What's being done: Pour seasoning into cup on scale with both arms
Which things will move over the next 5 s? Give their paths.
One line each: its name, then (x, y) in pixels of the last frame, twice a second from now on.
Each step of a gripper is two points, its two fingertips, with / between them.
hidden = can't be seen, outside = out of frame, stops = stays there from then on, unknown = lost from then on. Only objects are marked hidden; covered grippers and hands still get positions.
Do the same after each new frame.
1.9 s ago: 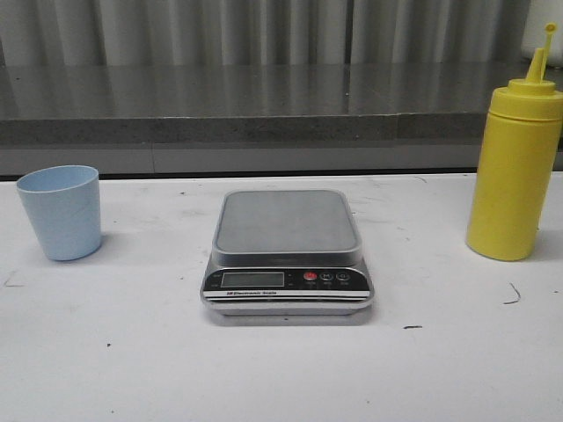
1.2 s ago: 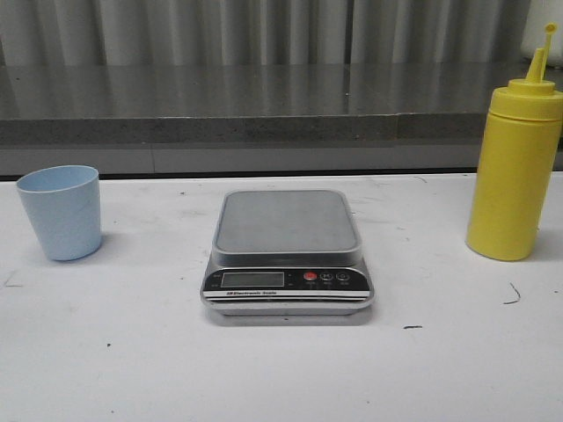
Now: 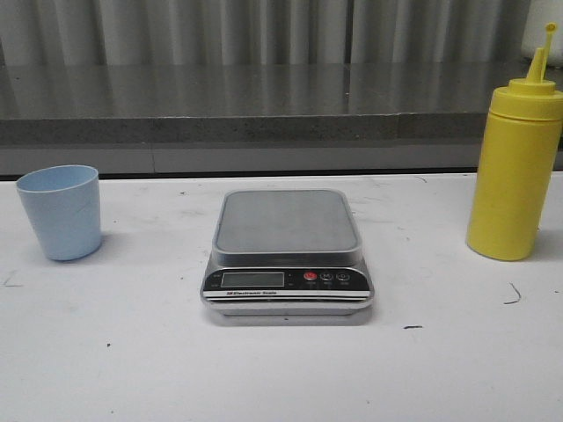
light blue plastic cup: (62, 212) (62, 212) (62, 212) (62, 212) (62, 212) (66, 210) (138, 151) (256, 149) (277, 161) (274, 172) (273, 177)
robot's left gripper: outside outside outside outside outside/(44, 183) (28, 185)/(31, 185) (87, 123)/(89, 123) (239, 107)/(240, 107) (246, 141)/(248, 141) (232, 139)/(260, 141) (200, 22)/(240, 22)

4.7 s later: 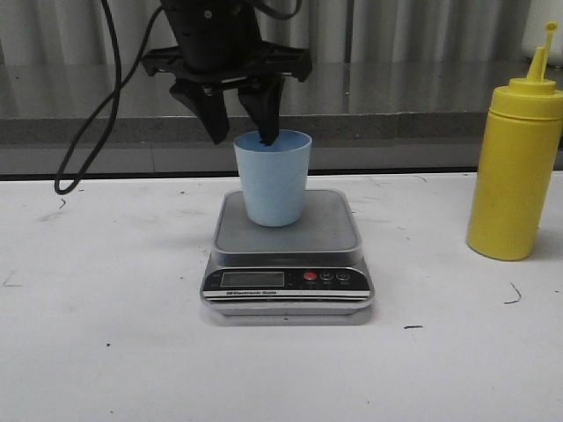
yellow squeeze bottle: (515, 164) (515, 164) (515, 164) (515, 164) (515, 164) (515, 164) (515, 164) (515, 164) (514, 163) (511, 162) (507, 87)
robot's left gripper: (228, 133)/(264, 136) outside outside outside stops
robot's right gripper: outside outside outside outside outside outside (561, 155)/outside (514, 162)/outside (481, 170)/(537, 172) (470, 186)/(517, 188) (470, 124)/(516, 109)

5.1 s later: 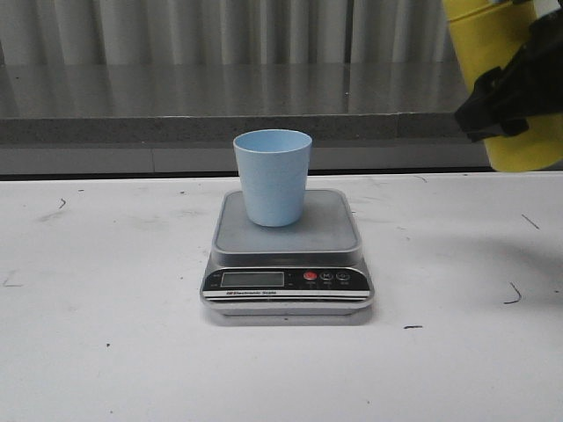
yellow squeeze bottle: (507, 70) (431, 43) (404, 30) (390, 20) (405, 26) (510, 41) (555, 95) (539, 132) (537, 155) (538, 160) (538, 160)
robot's right gripper: (471, 109)/(515, 87) (436, 78)/(448, 29) (419, 48)/outside (412, 39)/outside (414, 68)/(432, 19) (503, 59)/(549, 35) (526, 135)/outside (489, 158)/(530, 153) (498, 176)/(541, 173) (498, 171)/(548, 169) (527, 187)/outside

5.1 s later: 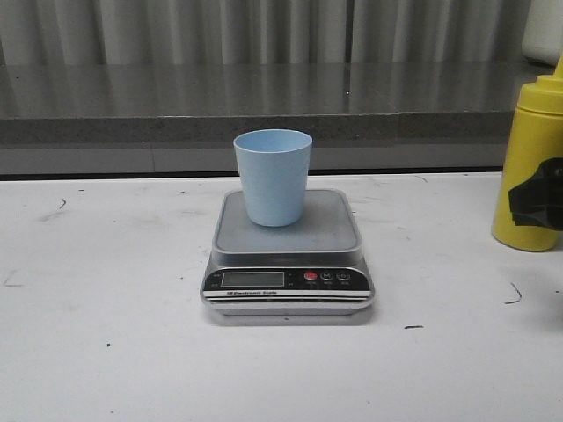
robot's right gripper: (529, 194)/outside outside outside stops

